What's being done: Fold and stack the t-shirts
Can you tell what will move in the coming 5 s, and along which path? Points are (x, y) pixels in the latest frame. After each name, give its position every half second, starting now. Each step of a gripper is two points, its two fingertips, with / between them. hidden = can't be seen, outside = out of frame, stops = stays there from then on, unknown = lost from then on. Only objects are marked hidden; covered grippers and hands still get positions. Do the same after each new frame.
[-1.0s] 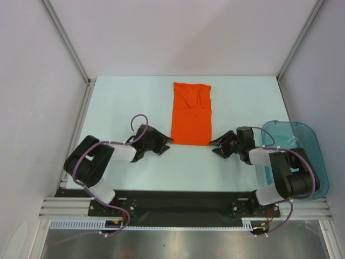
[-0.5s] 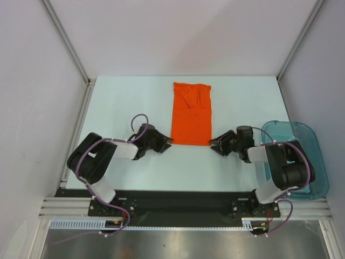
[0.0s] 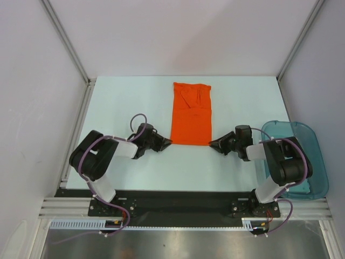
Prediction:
orange t-shirt: (191, 114) (189, 125) (187, 132) (187, 130) (187, 124) stops
robot's left gripper: (170, 142)/(171, 141) (167, 152)/(167, 152) (162, 162)/(162, 162) (162, 124)/(162, 124) (167, 104)/(167, 104) (170, 103)/(170, 103) (169, 104)/(169, 104) (160, 100)/(165, 97) (184, 126)/(187, 124) (173, 134)/(176, 132) (171, 128)/(174, 126)
robot's right gripper: (210, 143)/(211, 144) (210, 150)/(210, 150) (211, 164)/(211, 164) (210, 126)/(210, 126) (209, 109)/(209, 109) (211, 108)/(211, 108) (209, 106)/(209, 106) (220, 98)/(223, 102) (192, 125)/(193, 126) (203, 133)/(204, 134) (198, 135)/(200, 136)

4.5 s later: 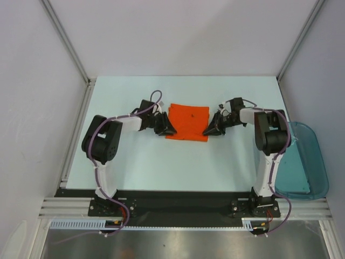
orange t-shirt: (188, 122) (188, 122) (188, 122) (188, 122) (188, 122) (189, 122) (212, 114) (244, 101) (256, 97) (261, 94) (265, 92)
robot's left gripper: (173, 134)/(176, 132) (171, 128)/(174, 126) (160, 129)/(164, 127) (154, 145)/(158, 143) (154, 146)/(158, 144) (155, 149)/(158, 147) (156, 153)/(159, 151) (158, 156)/(161, 153) (162, 151)/(165, 148) (165, 145)/(169, 142) (166, 144)/(169, 141)
robot's right gripper: (204, 133)/(204, 134) (198, 135)/(200, 136) (207, 125)/(213, 130) (204, 113)/(210, 118) (204, 116)/(207, 119) (206, 118)/(206, 118) (228, 112)/(228, 112) (262, 93)/(262, 93) (274, 92)/(274, 92) (279, 88)/(279, 88) (278, 83)/(281, 83)

